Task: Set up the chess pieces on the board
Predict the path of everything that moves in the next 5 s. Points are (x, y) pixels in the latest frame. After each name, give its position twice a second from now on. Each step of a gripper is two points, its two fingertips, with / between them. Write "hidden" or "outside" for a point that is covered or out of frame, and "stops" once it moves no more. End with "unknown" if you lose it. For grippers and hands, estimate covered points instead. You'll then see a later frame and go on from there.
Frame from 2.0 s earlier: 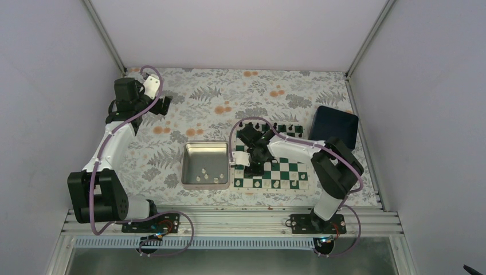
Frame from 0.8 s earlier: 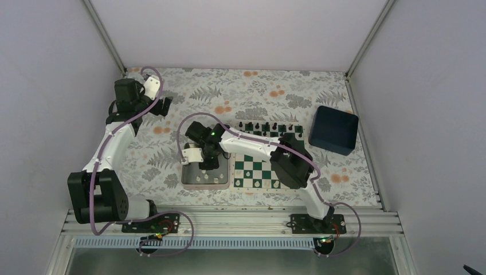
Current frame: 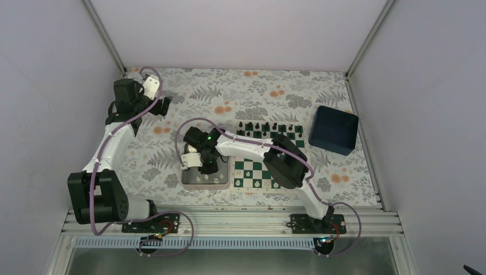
robot's right gripper: (203, 171)/(203, 168) (208, 157)/(208, 156) (258, 156)/(258, 154) (258, 169)/(258, 167) (256, 172)/(256, 171) (257, 175)/(257, 174) (257, 175)/(257, 174) (255, 174)/(256, 167) (225, 157)/(225, 148) (207, 176)/(205, 167) (207, 178)/(205, 172)

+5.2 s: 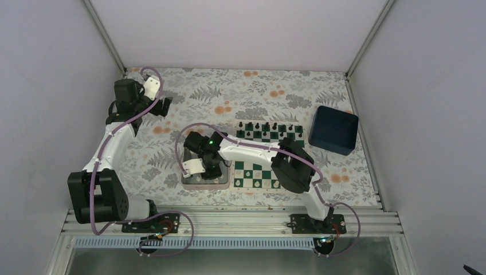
robot's left gripper: (150, 88)/(172, 98) (150, 87)/(172, 98) (150, 87)/(172, 98) (150, 87)/(172, 98) (150, 87)/(172, 98) (150, 87)/(172, 98) (150, 88)/(172, 99) (151, 88)/(172, 99) (151, 89)/(172, 99) (151, 89)/(172, 100) (163, 98)/(175, 105)
robot's right gripper: (206, 178)/(205, 172) (206, 178)/(205, 175) (206, 168)/(206, 167) (254, 144)/(254, 142) (267, 168)/(267, 167) (266, 171)/(266, 170) (266, 174)/(266, 172) (267, 176)/(267, 175) (264, 170)/(264, 162) (230, 165)/(230, 157) (226, 160)/(226, 159)

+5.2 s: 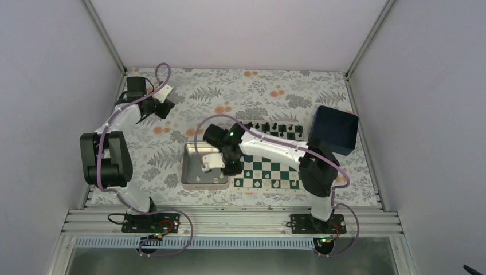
square metal tin: (206, 165) (206, 165) (205, 163) (202, 150) (199, 141) (199, 140) (200, 143) (199, 146) stops
white chess piece: (198, 179) (198, 179) (198, 177) (202, 166) (205, 154) (211, 149) (214, 148) (213, 146) (213, 146) (212, 145) (210, 142)
white chess piece: (216, 180) hidden hidden hidden hidden hidden hidden (205, 133) (205, 133) (203, 134) (198, 135)
white chess piece: (221, 175) hidden hidden hidden hidden hidden hidden (199, 132) (199, 132) (196, 133) (192, 136)
robot's left gripper: (174, 105)/(174, 105) (177, 110)/(177, 110) (178, 111)/(178, 111) (179, 115)/(179, 115) (179, 129)/(179, 129) (176, 136)/(176, 136) (179, 154)/(179, 154) (180, 160)/(180, 160) (171, 120)/(171, 120) (175, 124)/(175, 124) (175, 139)/(175, 139)
robot's right gripper: (227, 173)/(227, 172) (226, 189)/(226, 188) (226, 185)/(225, 185) (223, 164)/(223, 163) (222, 151)/(222, 150) (224, 144)/(224, 143) (224, 134)/(224, 133) (218, 129)/(218, 129) (227, 135)/(227, 134) (228, 153)/(228, 152) (227, 150)/(227, 149)

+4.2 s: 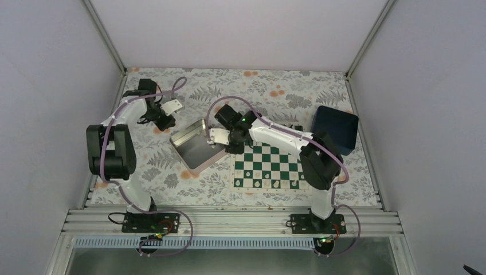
square metal tin: (199, 146) (198, 147) (197, 148) (197, 148) (197, 147) (198, 148) (202, 159) (205, 166) stops
white chess piece: (213, 146) (211, 144) (209, 141) (209, 141) (209, 140) (209, 141) (211, 150) (213, 157) (213, 157) (213, 157) hidden
white chess piece: (205, 133) (201, 134) (196, 135) (195, 135) (194, 135) (194, 136) (195, 148) (195, 157) stops
white chess piece: (199, 132) (194, 134) (190, 137) (189, 137) (189, 137) (188, 139) (190, 151) (191, 160) stops
robot's left gripper: (174, 125)/(174, 125) (175, 130)/(175, 130) (174, 143)/(174, 143) (169, 128)/(169, 128) (178, 111)/(178, 111) (189, 122)/(189, 122) (188, 139)/(188, 139) (187, 147)/(187, 147) (163, 124)/(173, 133) (158, 118)/(174, 130) (157, 118)/(174, 129)
robot's right gripper: (229, 147)/(229, 146) (229, 154)/(229, 154) (225, 147)/(225, 146) (228, 128)/(228, 127) (221, 122)/(222, 122) (214, 123)/(214, 122) (213, 131)/(213, 131) (215, 143)/(215, 142) (214, 143)/(214, 137) (213, 158)/(213, 149) (213, 160)/(213, 152)

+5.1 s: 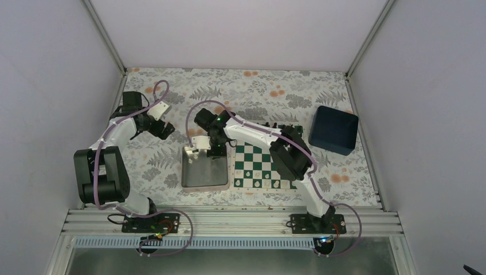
robot's right gripper: (213, 159)/(212, 151) (213, 157)/(212, 155) (216, 153)/(216, 151) (261, 157)/(261, 156) (274, 173)/(274, 172) (275, 172)/(276, 171) (275, 174)/(275, 173) (275, 175)/(275, 174) (271, 167)/(272, 159) (228, 149)/(228, 139) (203, 155)/(202, 145)

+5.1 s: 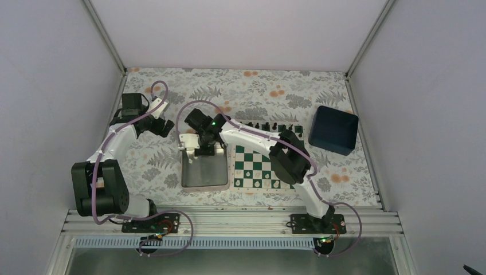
white chess piece: (195, 157) hidden hidden hidden hidden hidden hidden hidden hidden hidden (248, 183)
robot's right gripper: (198, 156)/(198, 146) (194, 156)/(194, 146) (195, 156)/(195, 151) (195, 154)/(195, 153) (222, 155)/(222, 154) (246, 180)/(245, 179) (245, 181)/(245, 179) (247, 181)/(247, 180) (247, 183)/(247, 180) (235, 169)/(235, 160) (199, 152)/(199, 142)

